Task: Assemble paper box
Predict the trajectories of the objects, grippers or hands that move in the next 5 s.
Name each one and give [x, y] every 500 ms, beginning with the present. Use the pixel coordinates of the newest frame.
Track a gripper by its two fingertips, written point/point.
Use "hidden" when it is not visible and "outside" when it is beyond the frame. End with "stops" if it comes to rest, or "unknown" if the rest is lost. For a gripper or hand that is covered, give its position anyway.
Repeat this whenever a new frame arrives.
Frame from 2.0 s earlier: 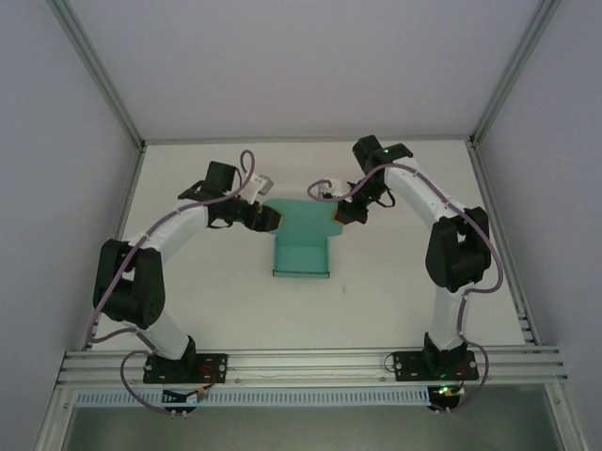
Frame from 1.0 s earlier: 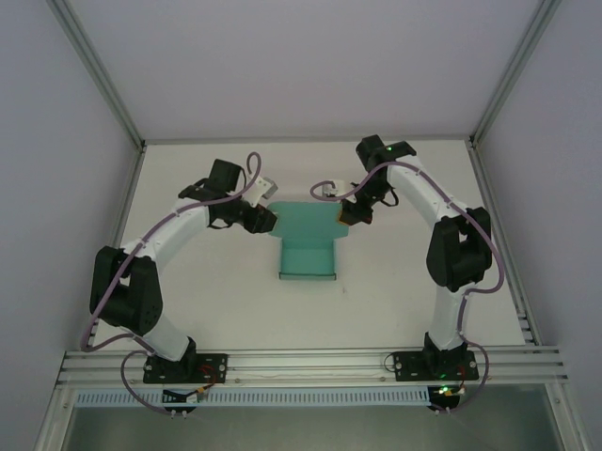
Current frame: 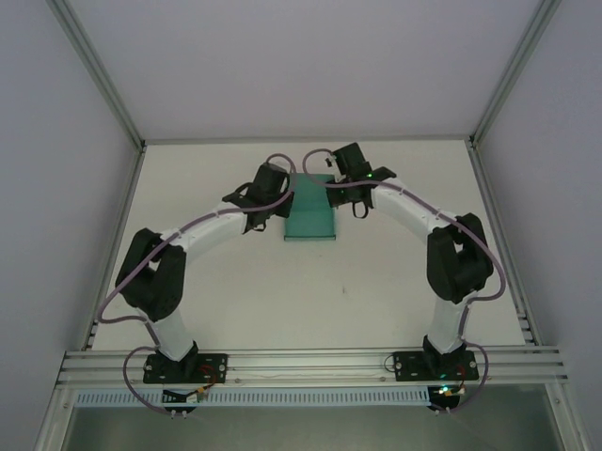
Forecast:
teal paper box: [310, 209] [313, 201] [315, 202] [316, 207] [314, 214] [311, 219] [308, 224] [305, 231] stops
robot's left gripper: [283, 192]/[283, 192] [291, 183]/[291, 183] [296, 186]/[296, 186] [300, 203]/[300, 203] [289, 213]/[302, 215] [259, 208]/[294, 207] [267, 203]/[292, 197] [274, 220]/[290, 215] [278, 218]/[291, 213] stops
robot's right gripper: [335, 188]/[335, 188] [335, 178]/[336, 178] [336, 181]/[337, 181] [343, 197]/[344, 197] [339, 203]/[340, 203] [339, 208]/[339, 209] [334, 212]/[335, 212] [328, 230]/[336, 229] [326, 242]/[359, 236] [321, 221]/[354, 216] [330, 219]/[360, 221]

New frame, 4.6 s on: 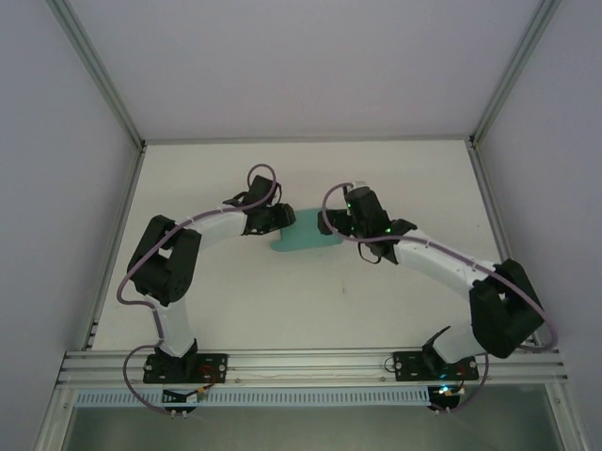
teal paper box: [307, 229] [308, 231] [310, 232] [311, 233] [309, 234] [311, 229] [315, 220] [319, 214] [325, 217] stops
robot's left gripper: [279, 218]/[291, 215] [282, 216]/[289, 214] [282, 218]/[291, 216] [284, 223]/[291, 221] [282, 223]/[284, 223] [280, 224]/[281, 223] [273, 224]/[283, 219] [304, 195]/[330, 220] [304, 208]/[322, 240] [295, 209]/[309, 232] [300, 212]/[308, 226]
robot's right gripper: [326, 214]/[358, 212] [328, 221]/[356, 224] [325, 228]/[338, 230] [324, 227]/[337, 230] [326, 218]/[348, 225] [317, 223]/[331, 233] [315, 219]/[321, 226] [332, 203]/[337, 214] [336, 207]/[340, 219] [340, 205]/[343, 218] [341, 203]/[345, 220]

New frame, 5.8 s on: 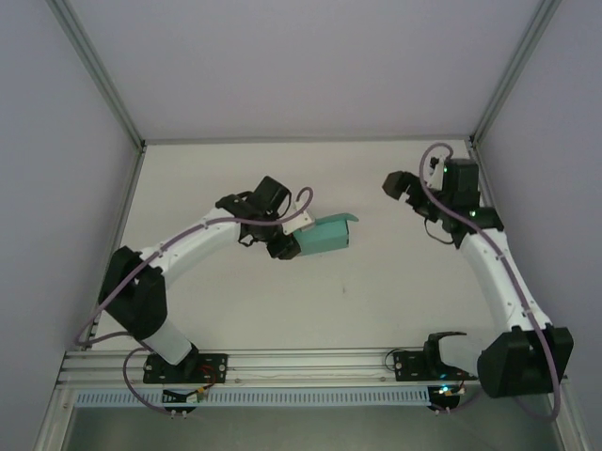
teal paper box: [320, 236] [315, 248] [313, 249] [313, 248] stops
robot's left gripper: [293, 235]/[298, 247] [288, 245]/[292, 255] [287, 246]/[291, 256] [287, 245]/[291, 255] [287, 244]/[291, 254] [285, 244]/[290, 253] [284, 245]/[289, 255] [284, 243]/[290, 254] [286, 243]/[292, 254] [286, 241]/[293, 253] [287, 225]/[303, 251]
robot's right gripper: [389, 181]/[415, 196] [348, 219]/[367, 206] [343, 234]/[352, 225] [342, 235]/[347, 229] [343, 230]/[343, 230] [338, 228]/[338, 228] [336, 227]/[336, 227] [337, 230]/[337, 230] stops

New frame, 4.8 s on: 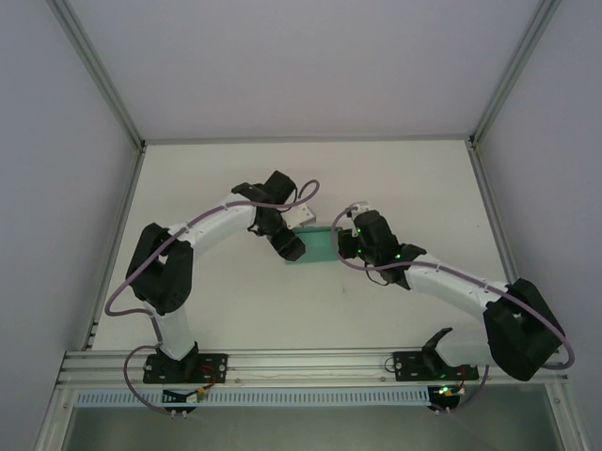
robot's left gripper: [289, 233]/[300, 251] [281, 214]/[300, 240] [264, 224]/[278, 238] [272, 224]/[279, 232] [276, 228]/[276, 228] [280, 236]/[280, 236] [282, 234]/[282, 234] [284, 237]/[284, 237] [287, 234]/[287, 234] stops
robot's right gripper: [342, 233]/[342, 233] [339, 233]/[339, 233] [338, 232]/[338, 232] [337, 231]/[337, 231] [336, 231]/[336, 231] [337, 234]/[337, 234] [337, 236]/[337, 236] [338, 241]/[338, 241] [330, 246]/[356, 242] [333, 206]/[363, 206] [337, 223]/[364, 225]

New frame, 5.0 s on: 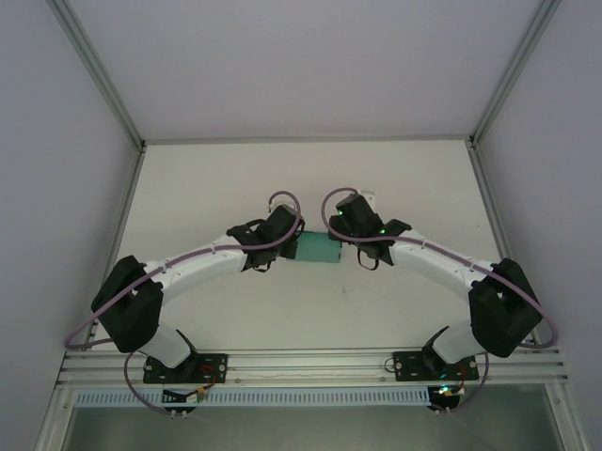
teal paper box: [314, 246] [326, 274] [326, 274] [322, 272] [315, 266] [315, 259] [311, 256] [306, 256] [303, 251] [303, 247] [304, 237]
robot's left gripper: [283, 234]/[290, 235] [281, 243]/[298, 250] [273, 238]/[298, 246] [262, 245]/[293, 248] [283, 266]/[305, 266] [299, 261]/[308, 259] [293, 259]/[299, 258] [289, 260]/[291, 258] [290, 254]/[291, 253] [291, 250]/[291, 250] [292, 245]/[292, 245]
robot's right gripper: [337, 223]/[364, 224] [340, 245]/[364, 247] [339, 241]/[369, 243] [340, 274]/[364, 275] [324, 266]/[342, 268] [328, 263]/[347, 268] [322, 259]/[341, 269] [317, 257]/[336, 268] [314, 253]/[327, 262] [312, 239]/[323, 246] [325, 247]/[345, 255]

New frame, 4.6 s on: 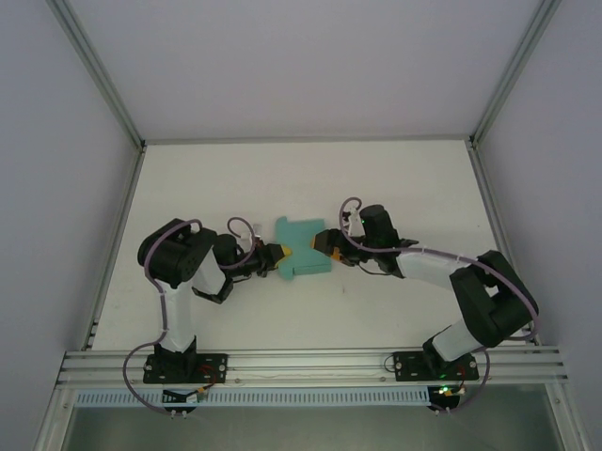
teal paper box: [303, 247] [304, 235] [308, 228] [312, 221] [316, 212] [317, 209] [312, 214] [308, 209] [310, 206] [310, 209] [300, 219]
robot's left gripper: [291, 250]/[291, 250] [293, 237]/[293, 236] [296, 226]/[296, 226] [296, 226]/[296, 225] [237, 199]/[268, 207] [267, 199]/[284, 234] [286, 200]/[296, 234] [289, 194]/[296, 224] [292, 192]/[298, 221] [295, 198]/[297, 214] [285, 213]/[287, 227]
robot's right gripper: [313, 242]/[326, 248] [326, 251]/[345, 259] [319, 235]/[335, 246] [315, 226]/[319, 233] [331, 212]/[333, 221] [328, 209]/[328, 223] [308, 209]/[307, 223] [310, 202]/[309, 215] [312, 200]/[311, 214] [314, 196]/[311, 215] [362, 176]/[362, 208]

